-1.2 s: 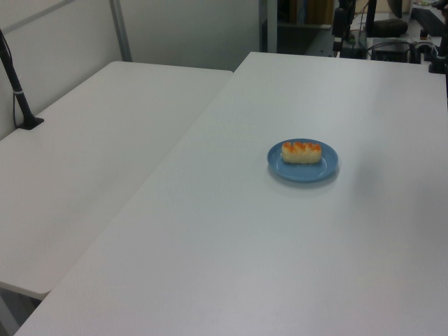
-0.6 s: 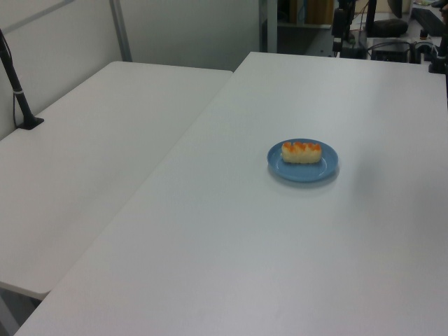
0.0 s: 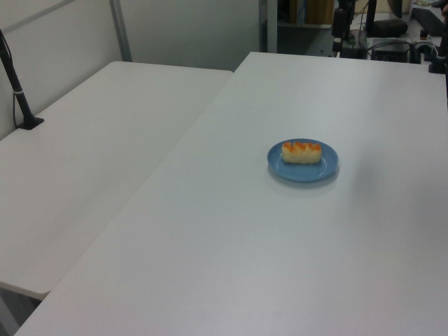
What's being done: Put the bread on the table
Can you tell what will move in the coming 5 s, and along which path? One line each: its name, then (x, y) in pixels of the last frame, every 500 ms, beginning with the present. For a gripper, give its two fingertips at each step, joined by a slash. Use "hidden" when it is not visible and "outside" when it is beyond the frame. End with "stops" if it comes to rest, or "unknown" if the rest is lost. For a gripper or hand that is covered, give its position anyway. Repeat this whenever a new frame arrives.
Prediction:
toasted bread loaf: (302, 153) (302, 153) (302, 153) (302, 153) (302, 153) (302, 153) (302, 153) (302, 153) (300, 152) (294, 129) (302, 100)
gripper: (344, 41)/(337, 52) (343, 41)/(337, 51) (343, 41)/(337, 51) (343, 41)/(337, 52) (335, 48)/(328, 59) (319, 87)/(313, 99) (306, 121)/(300, 134) (302, 139)/(295, 154) (303, 152)/(299, 163) (294, 136)/(292, 140) (302, 96)/(300, 100)

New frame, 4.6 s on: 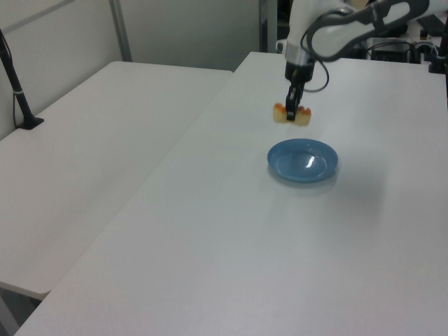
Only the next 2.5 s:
toasted bread loaf: (292, 115) (305, 97) (312, 108) stops
gripper: (293, 118)/(291, 122) (307, 99)/(305, 103) (313, 109)/(311, 114) (314, 97)/(310, 110) (329, 67)/(321, 78) (361, 28)/(346, 38)

